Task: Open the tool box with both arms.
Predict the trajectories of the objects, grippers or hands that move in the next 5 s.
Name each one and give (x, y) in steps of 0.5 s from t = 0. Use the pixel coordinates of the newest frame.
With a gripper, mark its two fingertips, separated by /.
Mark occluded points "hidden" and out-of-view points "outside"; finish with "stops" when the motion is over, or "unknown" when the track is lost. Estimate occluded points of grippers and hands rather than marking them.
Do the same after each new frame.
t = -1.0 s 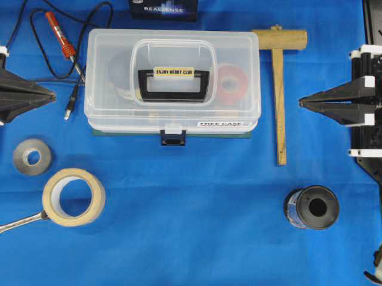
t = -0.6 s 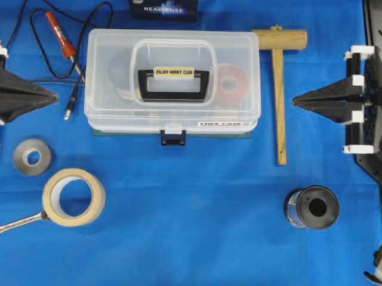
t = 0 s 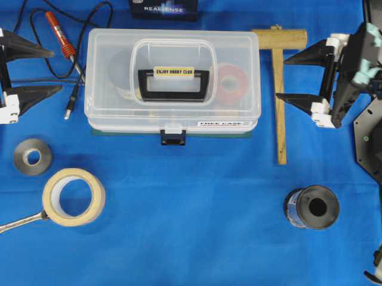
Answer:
translucent plastic tool box: (173, 82) (173, 82) (173, 82) (173, 82) (175, 80) (176, 75) (175, 71) (174, 67) stops
robot's left gripper: (52, 50)/(63, 91) (63, 53)/(76, 90) (79, 55)/(92, 92) (81, 57)/(93, 94) (84, 51)/(96, 89) (75, 31)/(90, 69) (67, 3)/(88, 39) outside outside outside outside
robot's right gripper: (277, 98)/(288, 60) (262, 96)/(274, 61) (256, 94)/(268, 58) (256, 93)/(268, 57) (259, 88)/(273, 51) (264, 71)/(279, 33) (264, 48)/(283, 12) (261, 12)/outside outside outside outside

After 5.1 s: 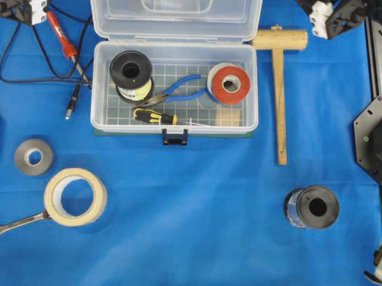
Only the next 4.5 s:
robot's left gripper: outside outside (67, 40)/(80, 80) (73, 87)/(73, 132) (50, 90)/(48, 133) stops
robot's right gripper: outside (292, 5)/outside (265, 100)/(275, 59) (273, 143)/(273, 99) (305, 145)/(304, 102) (306, 147)/(306, 105) stops

